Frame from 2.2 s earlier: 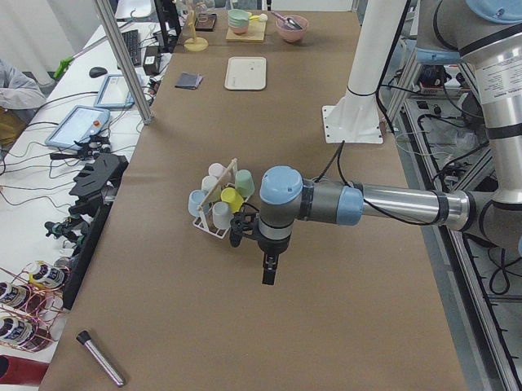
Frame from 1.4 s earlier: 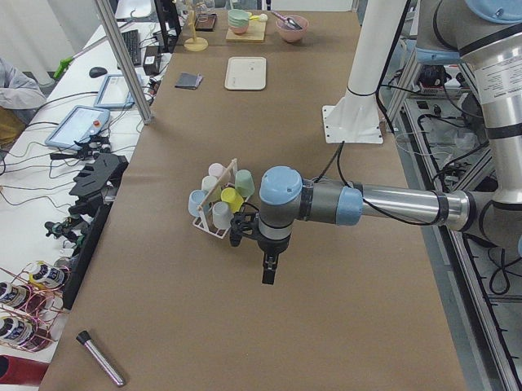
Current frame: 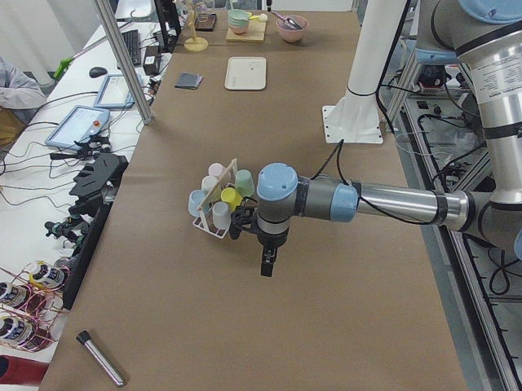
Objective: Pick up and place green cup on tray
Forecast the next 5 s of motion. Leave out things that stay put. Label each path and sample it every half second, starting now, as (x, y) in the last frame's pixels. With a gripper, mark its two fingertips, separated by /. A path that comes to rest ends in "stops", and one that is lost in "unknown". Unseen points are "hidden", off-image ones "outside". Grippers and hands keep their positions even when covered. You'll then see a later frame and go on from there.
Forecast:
robot's left gripper: (267, 273)/(273, 246) (266, 271)/(273, 244) (263, 271)/(270, 245) (253, 265)/(265, 242) (238, 250)/(254, 233) (226, 221)/(248, 218) (224, 197)/(247, 205) (228, 180)/(249, 194) (239, 168)/(257, 186) (238, 160)/(252, 178) (242, 164)/(255, 180)
robot's right gripper: (271, 12)/(272, 5) (270, 10)/(271, 4) (269, 10)/(270, 3) (268, 10)/(270, 3) (268, 10)/(269, 3) (263, 14)/(265, 7) (257, 29)/(259, 22) (250, 43)/(253, 37) (245, 53)/(247, 47) (247, 58)/(249, 52) (249, 62)/(251, 57)

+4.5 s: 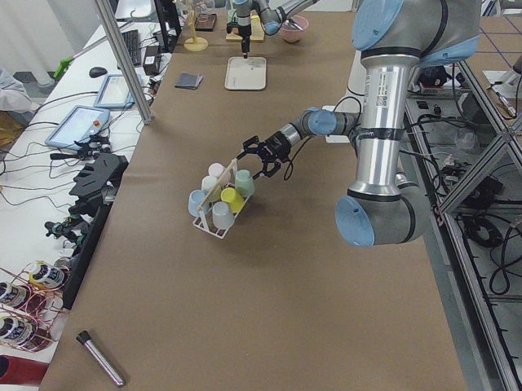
cream tray: (245, 73) (245, 73) (245, 73) (245, 73) (243, 73) (240, 75) (236, 77) (233, 81) (236, 94) (240, 107) (243, 118)
robot's left gripper: (238, 160)/(252, 179) (242, 164)/(255, 180) (246, 165)/(257, 180) (245, 170)/(255, 185) (241, 171)/(252, 187) (239, 172)/(249, 188) (238, 171)/(248, 188) (237, 172)/(247, 188) (237, 173)/(247, 189) (237, 173)/(246, 188) (236, 173)/(243, 185)
robot's right gripper: (247, 58)/(249, 52) (249, 62)/(251, 57) (250, 60)/(251, 57) (251, 60)/(251, 58) (249, 58)/(249, 58) (241, 47)/(241, 47) (233, 47)/(234, 47) (236, 64)/(236, 64) (240, 83)/(240, 83) (247, 94)/(247, 94) (250, 99)/(250, 98)

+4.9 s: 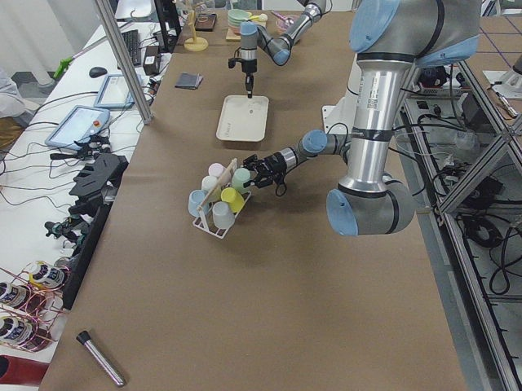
green cup: (241, 180) (242, 175) (243, 170) (246, 166) (250, 162) (254, 153) (258, 137) (246, 123) (233, 109) (230, 105) (234, 108)
robot's left gripper: (236, 172)/(244, 186) (236, 170)/(243, 182) (237, 162)/(245, 175) (240, 157)/(249, 170) (240, 154)/(252, 168) (250, 154)/(264, 163) (257, 144)/(265, 141) (246, 129)/(251, 120) (232, 115)/(236, 105) (231, 114)/(235, 106) (237, 117)/(240, 110)
robot's right gripper: (250, 98)/(250, 98) (252, 101)/(252, 100) (254, 101)/(254, 101) (253, 102)/(254, 99) (243, 87)/(246, 82) (253, 62)/(255, 56) (260, 42)/(259, 34) (262, 26)/(260, 18) (264, 14)/(262, 7) (265, 6)/outside (266, 6)/outside

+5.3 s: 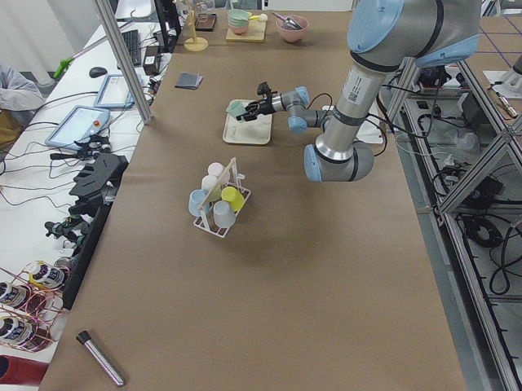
green cup: (237, 110) (236, 111) (235, 112) (238, 114) (242, 116) (246, 116) (250, 116) stops
robot's left gripper: (238, 118)/(240, 112) (236, 120)/(238, 113) (236, 121)/(237, 114) (238, 122)/(238, 115) (243, 123)/(244, 116) (247, 123)/(248, 116) (250, 123)/(251, 116) (251, 123)/(252, 112) (249, 119)/(250, 108) (244, 112)/(246, 100) (232, 101)/(237, 88)

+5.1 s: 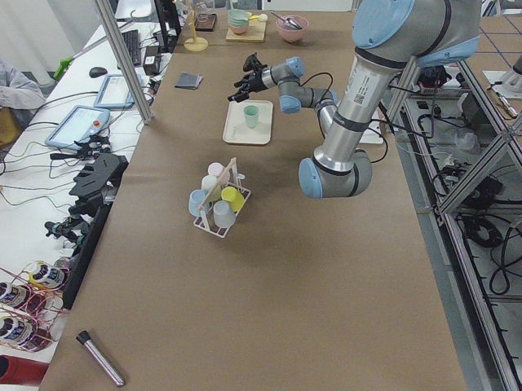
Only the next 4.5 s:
robot's left gripper: (229, 100)/(235, 88) (214, 107)/(225, 96) (197, 146)/(207, 131) (208, 205)/(215, 184) (235, 242)/(233, 215) (240, 254)/(237, 226) (239, 255)/(236, 226) (245, 262)/(240, 233) (249, 267)/(244, 238) (250, 266)/(245, 237)

